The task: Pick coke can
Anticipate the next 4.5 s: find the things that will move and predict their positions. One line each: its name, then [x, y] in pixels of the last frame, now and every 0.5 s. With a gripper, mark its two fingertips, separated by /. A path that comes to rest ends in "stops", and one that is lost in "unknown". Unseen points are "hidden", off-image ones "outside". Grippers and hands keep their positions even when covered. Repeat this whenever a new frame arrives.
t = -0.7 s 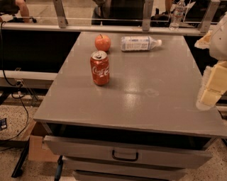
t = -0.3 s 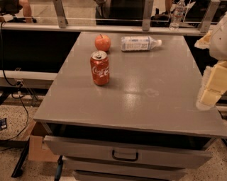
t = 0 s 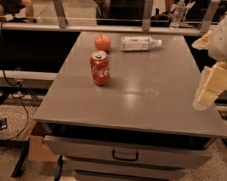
red coke can: [100, 68] [100, 68] [100, 68] [100, 68] [100, 68] [100, 68] [100, 68] [100, 68] [97, 67] [95, 62]
robot gripper: [198, 106]/[193, 46] [177, 105]/[177, 49] [149, 95]/[156, 43] [144, 94]/[153, 43] [133, 90]/[144, 45] [120, 86]/[132, 47] [107, 84]/[119, 49] [96, 81]/[107, 50] [87, 74]/[96, 51] [82, 64]/[90, 48]

